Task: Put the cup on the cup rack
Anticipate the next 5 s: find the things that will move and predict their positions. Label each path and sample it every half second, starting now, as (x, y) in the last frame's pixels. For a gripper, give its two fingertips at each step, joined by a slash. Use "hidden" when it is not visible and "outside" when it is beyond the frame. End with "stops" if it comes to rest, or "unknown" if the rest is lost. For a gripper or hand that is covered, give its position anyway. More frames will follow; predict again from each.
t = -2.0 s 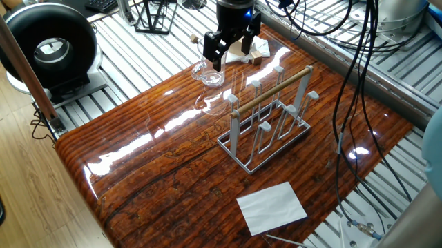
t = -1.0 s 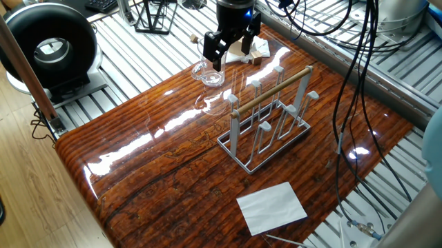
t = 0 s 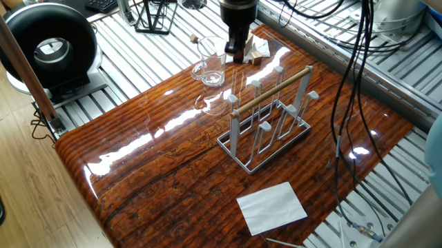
gripper: (238, 62)/(238, 62) (238, 61)/(238, 61) (233, 57)/(233, 57) (226, 50)/(226, 49) (222, 48)/(222, 48) (222, 47)/(222, 47) (223, 45)/(223, 45) (224, 42)/(224, 42) (224, 41)/(223, 41) (223, 41)/(222, 41) (216, 40)/(216, 40)

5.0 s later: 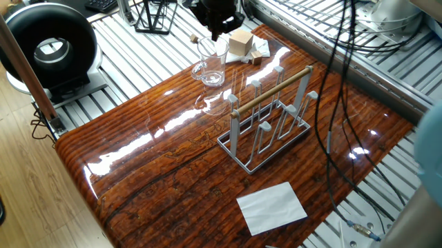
gripper: (215, 40)/(215, 40) (199, 48)/(198, 48) (191, 59)/(191, 59) (192, 55)/(192, 55) (191, 48)/(191, 48) (195, 47)/(195, 47) (196, 48)/(196, 47) (197, 47)/(197, 47) (198, 44)/(197, 44) (202, 40)/(201, 39) (201, 41)/(201, 41)

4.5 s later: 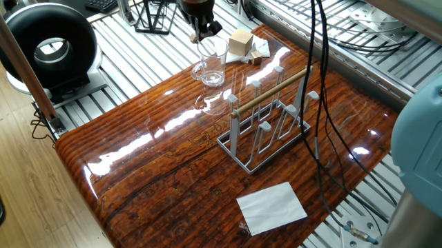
gripper: (201, 40)/(201, 40) (201, 40)/(201, 40) (198, 46)/(198, 46) (192, 49)/(192, 49) (192, 57)/(185, 49) (191, 60)/(185, 53) (193, 64)/(186, 57) (194, 67)/(187, 60) (194, 69)/(187, 62) (197, 70)/(190, 63) (199, 71)/(192, 64)

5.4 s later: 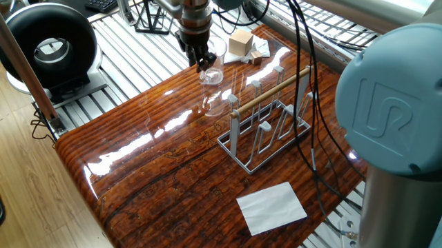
gripper: (200, 73)/(192, 65) (201, 73)/(193, 65) (202, 71)/(194, 64) (204, 73)/(193, 64) (205, 73)/(193, 67) (209, 72)/(196, 67) (211, 73)/(197, 69) (212, 75)/(198, 72) (213, 75)/(200, 72) (214, 73)/(200, 70) (217, 72)/(203, 69)

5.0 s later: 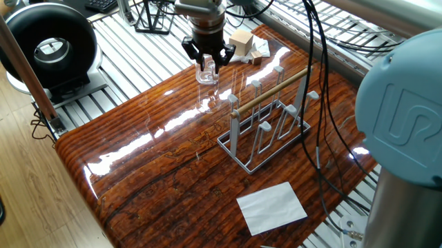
gripper: (217, 72)/(203, 69) (217, 72)/(203, 70) (216, 72)/(202, 69) (215, 72)/(201, 70) (213, 74)/(200, 71) (212, 76)/(199, 73) (205, 76)/(204, 75) (202, 76)/(201, 76) (198, 76)/(198, 76) (194, 73)/(194, 73) (186, 71)/(186, 70)

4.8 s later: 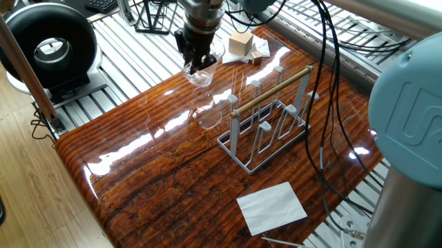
clear glass cup with handle: (204, 64) (198, 72) (191, 80) (185, 87) (182, 91) (183, 94) (180, 97) (178, 101) (182, 104) (185, 107) (184, 110)
gripper: (190, 71)/(190, 71) (182, 71)/(182, 71) (173, 76)/(172, 76) (166, 80)/(166, 79) (164, 83)/(164, 83) (163, 85)/(163, 85) (161, 86)/(161, 86) (158, 88)/(158, 88) (162, 90)/(162, 90) (168, 92)/(168, 92) (168, 94)/(168, 94)

